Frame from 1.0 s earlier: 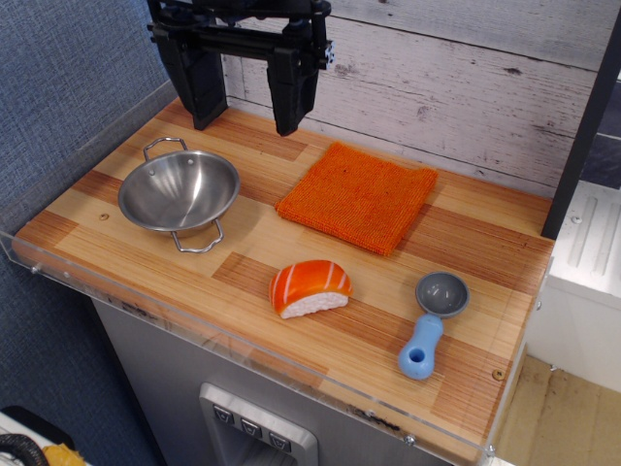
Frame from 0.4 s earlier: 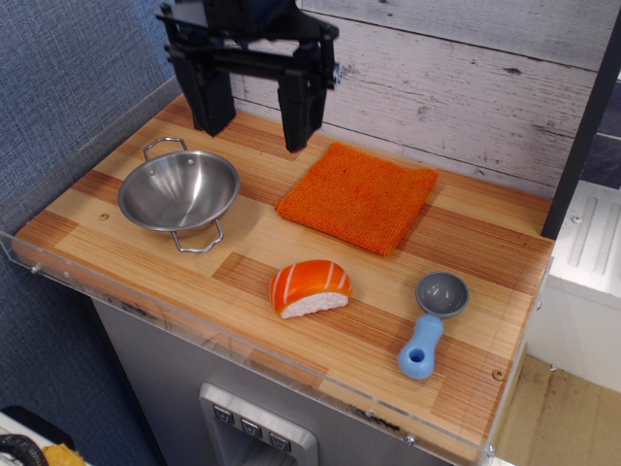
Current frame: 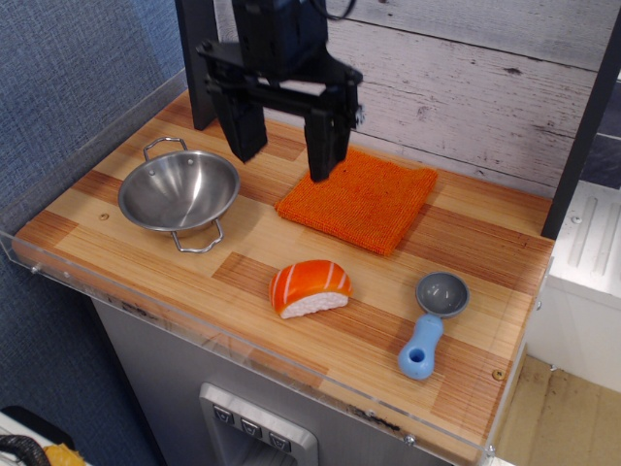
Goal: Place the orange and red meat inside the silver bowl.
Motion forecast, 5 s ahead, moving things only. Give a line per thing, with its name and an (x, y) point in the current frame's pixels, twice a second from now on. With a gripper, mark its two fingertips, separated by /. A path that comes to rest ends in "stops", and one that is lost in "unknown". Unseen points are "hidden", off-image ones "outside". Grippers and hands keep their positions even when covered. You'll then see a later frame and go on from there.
orange salmon sushi: (310, 288) (310, 288) (310, 288) (310, 288) (310, 288) (301, 288) (294, 288) (287, 260) (256, 169) (172, 164) (147, 190)
black robot gripper: (244, 161)/(319, 182) (264, 216)/(330, 244) (252, 256)/(318, 286) (258, 269)/(321, 299) (272, 266)/(332, 293) (265, 281)/(321, 310) (268, 290)/(309, 315) (262, 265)/(302, 284) (229, 175)/(274, 188) (141, 169)/(186, 181) (119, 199)/(158, 208)

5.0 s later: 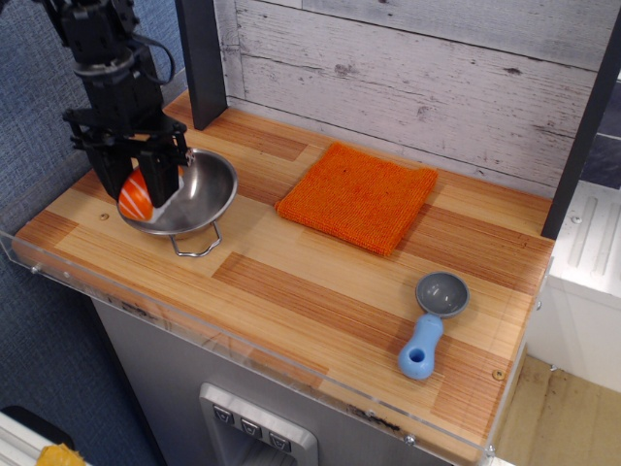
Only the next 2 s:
orange salmon sushi: (147, 190) (172, 197) (197, 204) (191, 204) (190, 204)
black robot gripper: (119, 199)/(158, 208) (147, 198)/(196, 208) (175, 197)/(234, 208) (195, 165)/(259, 174) (220, 146)/(286, 154)

